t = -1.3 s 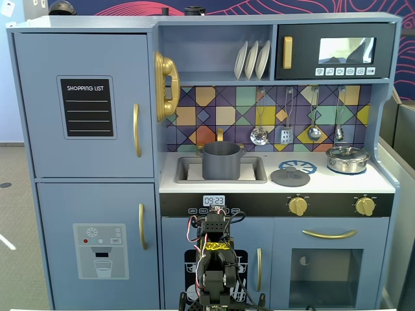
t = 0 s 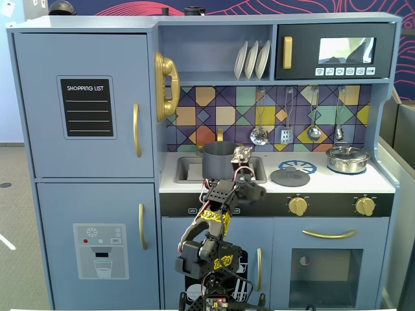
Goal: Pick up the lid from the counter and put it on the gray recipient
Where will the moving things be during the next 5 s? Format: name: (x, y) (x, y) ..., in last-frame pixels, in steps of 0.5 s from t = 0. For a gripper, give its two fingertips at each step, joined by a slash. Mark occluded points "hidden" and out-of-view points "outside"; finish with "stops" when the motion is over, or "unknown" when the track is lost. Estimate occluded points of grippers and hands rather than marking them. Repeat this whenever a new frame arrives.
gray pot lid: (290, 177) (290, 177) (290, 177) (290, 177) (290, 172) (290, 166) (282, 160) (259, 154) (237, 149) (223, 146) (223, 147)
black robot gripper: (261, 195)/(254, 194) (289, 186)/(276, 185) (297, 179)/(282, 178) (300, 174)/(285, 172) (298, 167)/(286, 166) (296, 160)/(287, 159) (285, 154)/(278, 153) (262, 148)/(255, 148) (239, 142)/(233, 142) (225, 139)/(219, 139) (225, 140)/(219, 140)

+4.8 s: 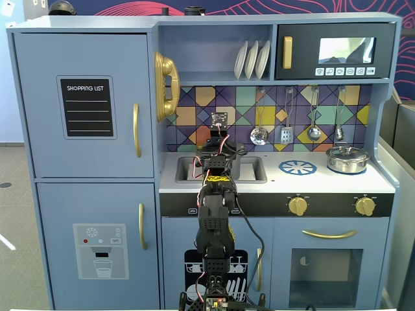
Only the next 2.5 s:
black robot gripper: (226, 140)/(220, 140) (225, 141)/(218, 141) (228, 139)/(209, 140) (227, 152)/(212, 153) (223, 191)/(215, 191) (219, 238)/(215, 238)

